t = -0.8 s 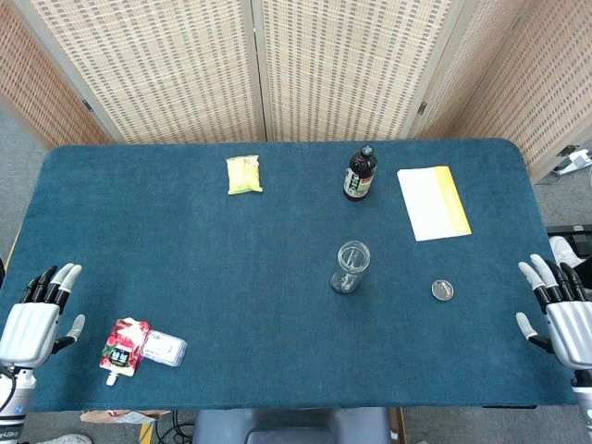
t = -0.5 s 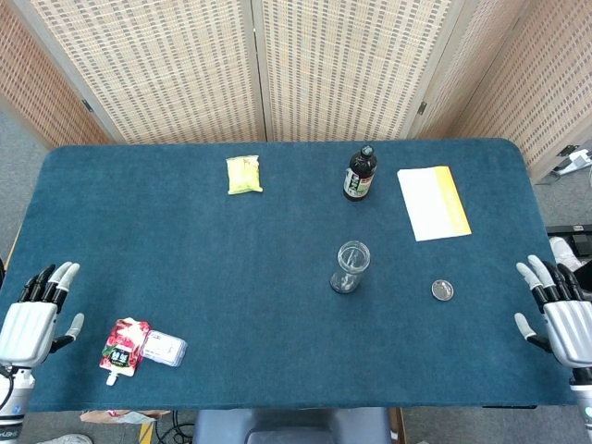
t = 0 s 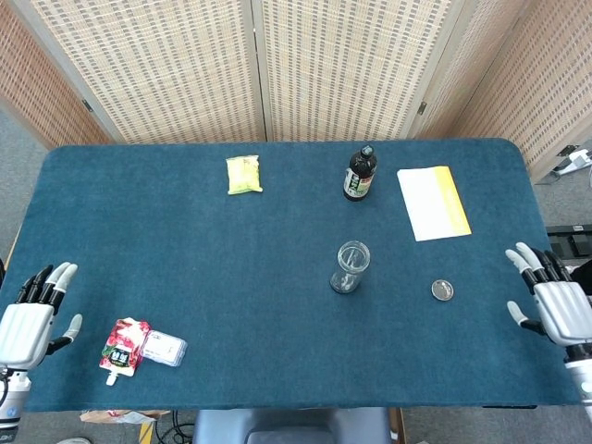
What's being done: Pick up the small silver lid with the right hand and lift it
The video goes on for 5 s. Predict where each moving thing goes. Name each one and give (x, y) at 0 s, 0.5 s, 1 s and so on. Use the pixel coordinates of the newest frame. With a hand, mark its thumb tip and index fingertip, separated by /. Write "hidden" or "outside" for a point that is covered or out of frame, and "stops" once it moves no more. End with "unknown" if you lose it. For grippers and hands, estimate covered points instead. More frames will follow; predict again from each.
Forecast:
small silver lid: (442, 290) (442, 290) (442, 290) (442, 290) (442, 290) (442, 290) (441, 289) (441, 287) (438, 280) (426, 269) (405, 253)
left hand: (79, 315)/(75, 265) (74, 317)/(69, 265) (69, 318)/(63, 265) (65, 318)/(58, 266) (63, 318)/(54, 266) (61, 317)/(52, 265) (58, 317)/(48, 265) stops
right hand: (510, 302)/(508, 252) (489, 298)/(485, 267) (472, 297)/(467, 277) (461, 297)/(456, 279) (449, 295)/(446, 281) (444, 296)/(441, 285) (442, 296)/(440, 287) (441, 293)/(439, 285) (439, 287)/(438, 279) (429, 272)/(428, 265) (407, 253)/(406, 246)

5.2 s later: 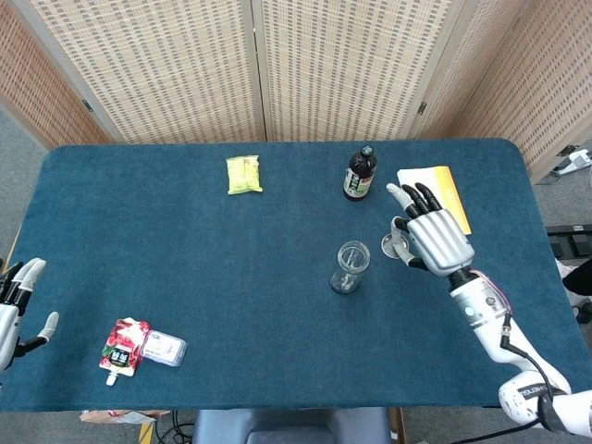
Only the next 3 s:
small silver lid: (395, 245) (368, 246) (358, 251) (353, 255) stops
left hand: (55, 314)/(43, 261) (49, 314)/(37, 262) (44, 315)/(29, 262) (41, 315)/(26, 262) (40, 314)/(24, 261) (44, 313)/(31, 260) (62, 314)/(54, 263)
right hand: (397, 246)/(395, 239) (370, 245)/(368, 237) (359, 250)/(358, 242) (358, 254)/(353, 242) (369, 256)/(350, 226) (396, 263)/(380, 225) (485, 299)/(484, 251)

